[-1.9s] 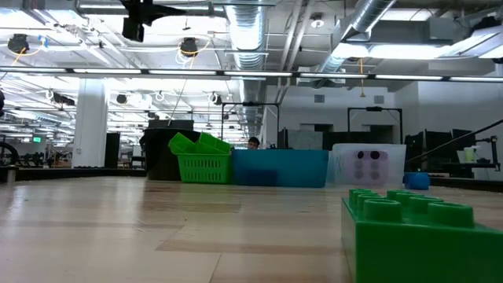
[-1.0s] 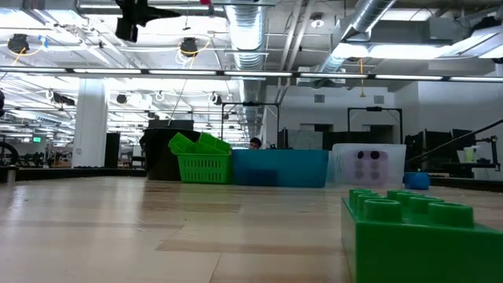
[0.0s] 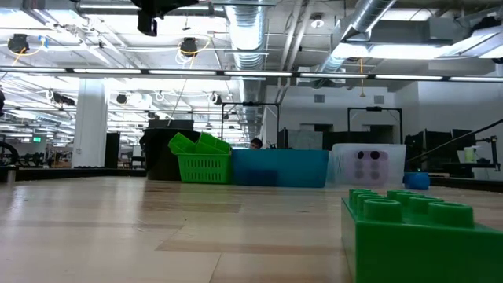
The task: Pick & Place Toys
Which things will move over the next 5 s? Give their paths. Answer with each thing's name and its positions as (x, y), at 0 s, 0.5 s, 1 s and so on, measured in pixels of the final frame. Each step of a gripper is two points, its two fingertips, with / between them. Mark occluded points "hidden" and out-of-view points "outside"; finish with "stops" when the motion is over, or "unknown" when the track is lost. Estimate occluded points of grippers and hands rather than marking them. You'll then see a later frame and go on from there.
red toy block: hidden hidden hidden hidden (215, 100) (224, 117) (234, 139) (237, 144) stops
robot's left gripper: (199, 0)/outside outside outside (201, 30)/(204, 16) (217, 100)/(223, 90) (215, 126)/(224, 115) (213, 127)/(225, 112) (214, 97)/(224, 80) (209, 20)/outside (198, 18)/outside (194, 25)/outside
robot's right gripper: outside outside outside outside outside outside outside outside/(272, 1) outside outside outside/(290, 19)

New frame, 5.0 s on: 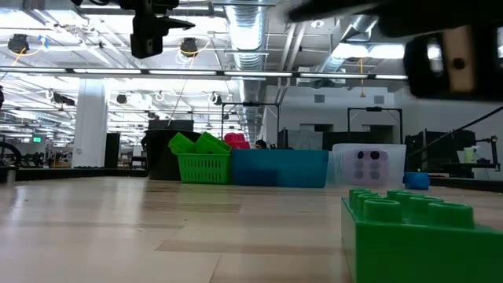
dark green toy block: (424, 242) (424, 242) (424, 242) (424, 242) (424, 242) (419, 240) (380, 225) (294, 208) (242, 197) stops
robot's left gripper: (194, 25)/outside (193, 23)/outside (194, 23)/outside (193, 23)/outside (193, 23)/outside (194, 23)/outside (193, 23)/outside (194, 24)/outside (194, 24)/outside (205, 17)/outside (206, 19)/outside
robot's right gripper: outside/(290, 19) outside (443, 104)/(448, 140) (358, 168)/(366, 179) (312, 172)/(319, 179) (373, 173)/(373, 183) (372, 230)/(373, 229) (272, 192)/(278, 193) outside/(263, 9) outside/(376, 13) (361, 77)/(360, 89)

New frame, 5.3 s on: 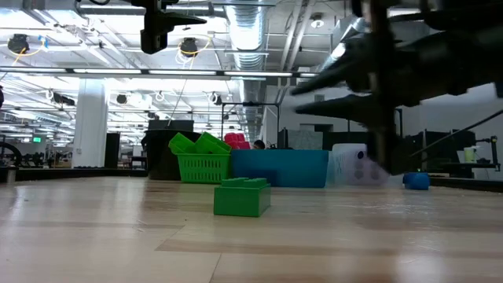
dark green toy block: (242, 197) (242, 197) (242, 197) (242, 197) (242, 197) (242, 197) (242, 197) (242, 197) (242, 197) (242, 197) (232, 202)
robot's left gripper: (206, 21)/outside (206, 21)/outside (206, 21)/outside (206, 21)/outside (206, 18)/outside (204, 17)/outside (198, 24)/outside (196, 39)/(200, 12) stops
robot's right gripper: (296, 99)/(299, 112) (241, 46)/(245, 61) (252, 37)/(260, 72) outside/(272, 100) (234, 53)/(297, 104) (238, 61)/(301, 99) (215, 101)/(281, 142) (195, 136)/(267, 171) (210, 152)/(281, 179) (221, 161)/(287, 184) (223, 189)/(296, 210)

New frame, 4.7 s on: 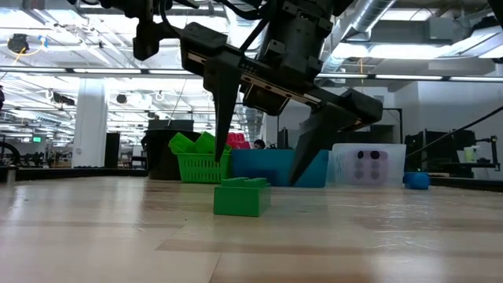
dark green toy block: (242, 197) (225, 205) (250, 212) (276, 130) (300, 61) (290, 84) (284, 103) hidden hidden hidden hidden
robot's left gripper: (195, 36)/(199, 9) (195, 36)/(199, 9) (195, 36)/(199, 9) (195, 36)/(199, 9) (195, 35)/(199, 8) (205, 18)/outside stops
robot's right gripper: (222, 162)/(289, 184) (195, 193)/(276, 219) (216, 197)/(269, 213) (232, 158)/(272, 172) (282, 39)/(298, 47) (286, 77)/(297, 77) (278, 99)/(287, 100) (258, 121)/(273, 126) (296, 102)/(314, 106) (330, 52)/(347, 64) (421, 92)/(444, 106)

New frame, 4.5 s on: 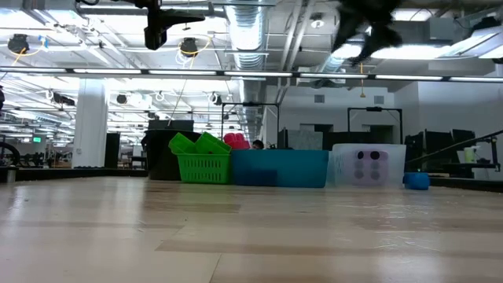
blue toy block: (417, 181) (417, 181) (417, 181) (417, 181) (417, 181) (417, 181) (417, 181) (419, 181) (415, 165) (379, 104) (318, 28)
robot's right gripper: (330, 52)/(347, 64) (421, 92)/(444, 106) (420, 127)/(449, 135) (420, 144)/(452, 146) (414, 162)/(447, 164) (411, 176)/(445, 180) (410, 182)/(445, 189) (420, 184)/(432, 186) (420, 176)/(432, 178) (390, 115)/(400, 116) (309, 14)/(313, 22)

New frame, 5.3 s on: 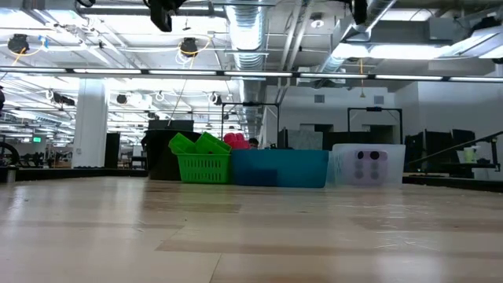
blue toy block: hidden (283, 0) (273, 1) (264, 1) (263, 1) (262, 1) (259, 4) (226, 52) (207, 98) (211, 121) (213, 127)
robot's left gripper: outside (238, 30)/(244, 0) (241, 16)/outside (242, 21)/outside (245, 30)/outside (259, 20)/outside (258, 10)/(258, 9) (228, 50)/(228, 50) (203, 102)/(203, 102) (210, 124)/(211, 124) (209, 128)/(209, 128)
robot's right gripper: outside outside/(288, 2) (278, 2)/(280, 12) (269, 3)/(270, 14) (266, 0)/(268, 11) outside/(269, 11) outside/(269, 13) outside outside outside/(291, 1) outside/(292, 2)

